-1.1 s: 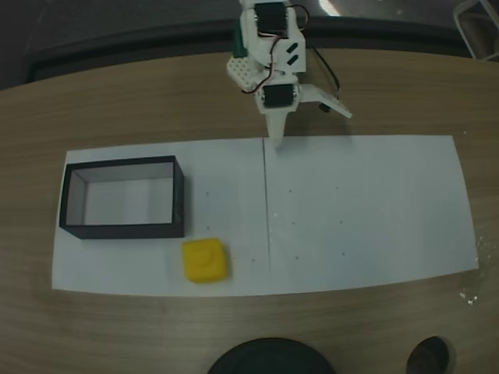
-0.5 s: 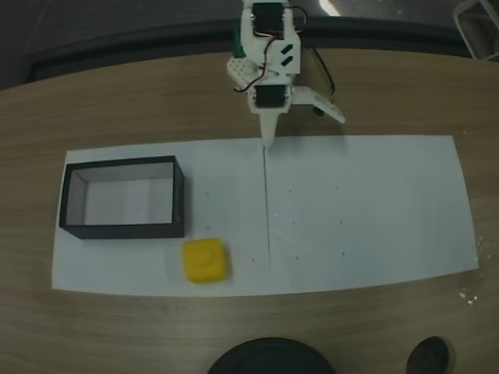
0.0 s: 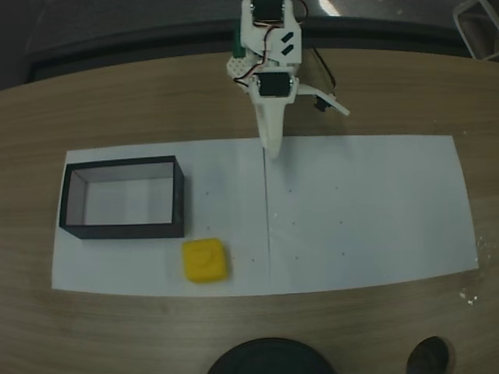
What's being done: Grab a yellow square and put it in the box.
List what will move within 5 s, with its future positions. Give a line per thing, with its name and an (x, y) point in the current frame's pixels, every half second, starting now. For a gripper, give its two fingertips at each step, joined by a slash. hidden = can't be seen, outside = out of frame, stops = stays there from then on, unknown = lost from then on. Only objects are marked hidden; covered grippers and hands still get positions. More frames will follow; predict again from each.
yellow block: (204, 260) (204, 260) (204, 260) (204, 260) (204, 260) (200, 267) (170, 253) (67, 177) (101, 185) (111, 197) (115, 201)
white robot gripper: (274, 159)/(266, 148) (270, 146)/(259, 135) (248, 193)/(243, 172) (226, 240)/(227, 210) (203, 287)/(211, 247) (200, 289)/(207, 252) (167, 270)/(178, 239) (49, 191)/(81, 172) (81, 197)/(112, 177) (84, 207)/(118, 182) (109, 204)/(123, 194)

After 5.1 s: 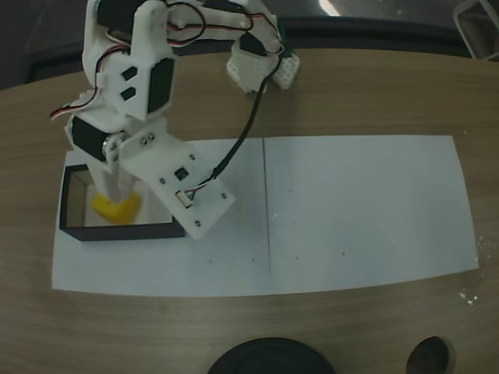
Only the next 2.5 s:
white robot gripper: (115, 203)/(125, 197) (284, 123)/(287, 125) outside outside (274, 132)/(274, 129) (272, 164)/(272, 159)

